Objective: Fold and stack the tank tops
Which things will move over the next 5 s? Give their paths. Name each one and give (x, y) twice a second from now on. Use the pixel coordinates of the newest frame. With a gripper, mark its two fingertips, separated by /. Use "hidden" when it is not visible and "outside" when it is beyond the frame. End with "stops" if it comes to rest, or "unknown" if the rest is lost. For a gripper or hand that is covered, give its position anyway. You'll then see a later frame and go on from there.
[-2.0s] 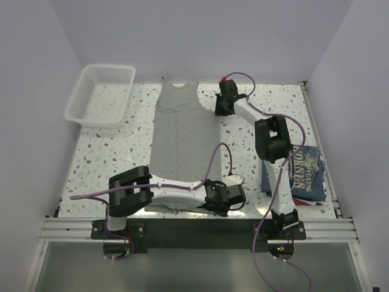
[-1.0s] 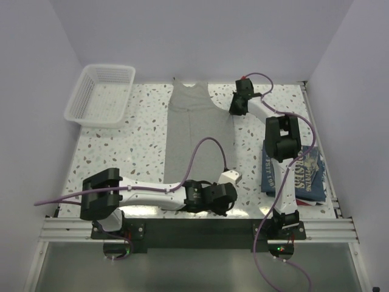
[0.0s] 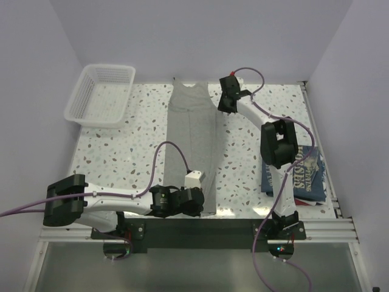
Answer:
robot's left gripper: (202, 208)/(202, 208) (200, 208)/(200, 208) (193, 211)/(193, 211) (190, 213)/(190, 213) (190, 213)/(190, 213) (186, 207)/(194, 208) (171, 161)/(177, 160) (162, 168)/(170, 167) (156, 192)/(162, 190) (154, 204)/(162, 200) (156, 207)/(163, 204)
robot's right gripper: (223, 110)/(223, 110) (219, 99)/(219, 99) (202, 108)/(202, 108) (194, 109)/(194, 109) (190, 112)/(191, 112) (184, 110)/(192, 111) (196, 117)/(205, 118) (205, 156)/(212, 156) (210, 191)/(218, 190) (210, 211)/(219, 210) (206, 213)/(216, 213)

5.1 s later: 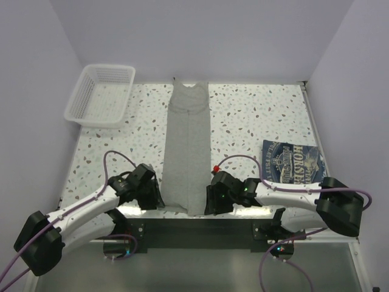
grey tank top: (188, 150) (188, 150) (188, 153) (188, 152) (188, 140) (188, 132) (188, 127) stops
robot's left gripper: (157, 208)/(164, 206) (162, 210)/(164, 209) (165, 213)/(165, 213) (170, 205)/(170, 205) (174, 172)/(174, 172) (175, 140)/(175, 140) (173, 123)/(173, 123) (167, 118)/(173, 115) (167, 129)/(172, 126) stops
robot's right gripper: (205, 214)/(215, 213) (209, 213)/(211, 213) (212, 215)/(213, 215) (209, 210)/(210, 210) (202, 177)/(202, 177) (203, 140)/(203, 140) (203, 124)/(203, 124) (201, 118)/(210, 119) (200, 126)/(205, 127) (188, 137)/(191, 137) (177, 146)/(179, 146)

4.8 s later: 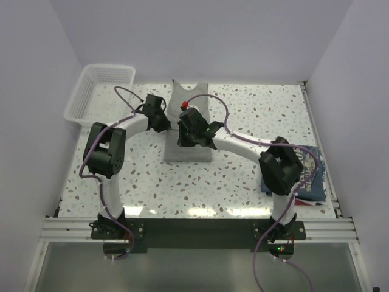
robot's left gripper: (167, 128)/(170, 126) (168, 127)/(169, 127) (167, 124)/(168, 124) (166, 122)/(167, 121) (166, 122)/(166, 122) (167, 115)/(167, 115) (165, 114)/(166, 114) (158, 109)/(163, 106) (176, 137)/(176, 137) (177, 147)/(177, 147) (177, 147)/(179, 146)
robot's right gripper: (179, 143)/(181, 143) (176, 156)/(177, 156) (176, 157)/(177, 157) (176, 158)/(176, 158) (175, 158)/(175, 158) (175, 158)/(175, 158) (176, 159)/(176, 159) (180, 151)/(182, 151) (202, 125)/(203, 125) (208, 121)/(209, 121) (210, 121)/(217, 121)

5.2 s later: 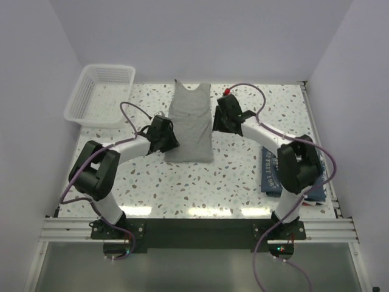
grey tank top: (190, 125) (190, 125) (190, 125) (190, 129) (193, 140) (197, 150) (198, 139) (198, 130) (198, 128) (198, 129) (196, 135)
robot's left gripper: (172, 147)/(178, 144) (162, 158)/(171, 154) (163, 160)/(170, 157) (167, 160)/(167, 160) (167, 186)/(167, 186) (171, 162)/(171, 162) (180, 118)/(180, 118) (183, 100)/(190, 96) (168, 98)/(176, 94) (171, 129)/(181, 128) (173, 149)/(178, 148)
robot's right gripper: (215, 128)/(223, 129) (206, 157)/(215, 158) (206, 160)/(213, 161) (209, 162)/(209, 162) (212, 192)/(212, 192) (213, 174)/(213, 174) (224, 137)/(224, 137) (221, 109)/(230, 112) (212, 129)/(223, 130) (208, 140)/(219, 141) (210, 138)/(222, 139)

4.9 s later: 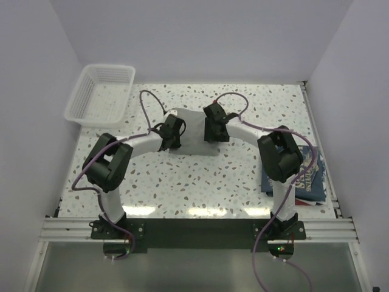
grey tank top: (195, 132) (206, 156) (207, 156) (207, 156) (207, 156) (207, 156) (218, 158) (251, 159) (270, 159) (267, 162) (267, 161)
robot's left gripper: (172, 144)/(177, 144) (204, 176)/(209, 176) (209, 161)/(220, 163) (215, 163)/(228, 171) (220, 160)/(231, 169) (222, 164)/(224, 165) (237, 154)/(237, 154) (267, 149)/(267, 149) (286, 145)/(286, 145) (282, 150)/(282, 150) (281, 146)/(281, 146)
robot's right gripper: (209, 140)/(221, 140) (208, 125)/(221, 125) (229, 94)/(246, 98) (258, 90)/(278, 97) (254, 103)/(274, 110) (257, 105)/(277, 111) (259, 105)/(279, 111) (257, 105)/(276, 111) (259, 105)/(278, 110) (263, 104)/(281, 109) (263, 104)/(281, 110)

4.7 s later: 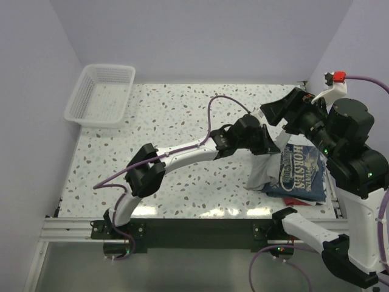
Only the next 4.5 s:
grey tank top: (266, 162) (268, 161) (272, 158) (284, 162) (294, 172) (297, 175) (299, 176) stops
robot's left gripper: (279, 151)/(279, 151) (281, 145)/(281, 145) (281, 144)/(281, 144) (296, 144)/(296, 144) (301, 177)/(307, 176) (305, 179)/(313, 178) (311, 182)/(317, 182) (317, 200)/(323, 201) (304, 185)/(310, 186) (250, 150)/(255, 150)
robot's right gripper: (263, 105)/(281, 110) (263, 104)/(281, 110) (263, 104)/(281, 110) (264, 106)/(282, 111) (267, 112)/(285, 117) (265, 112)/(284, 117) (264, 112)/(282, 117) (262, 116)/(280, 121) (259, 114)/(278, 119) (253, 119)/(272, 123)

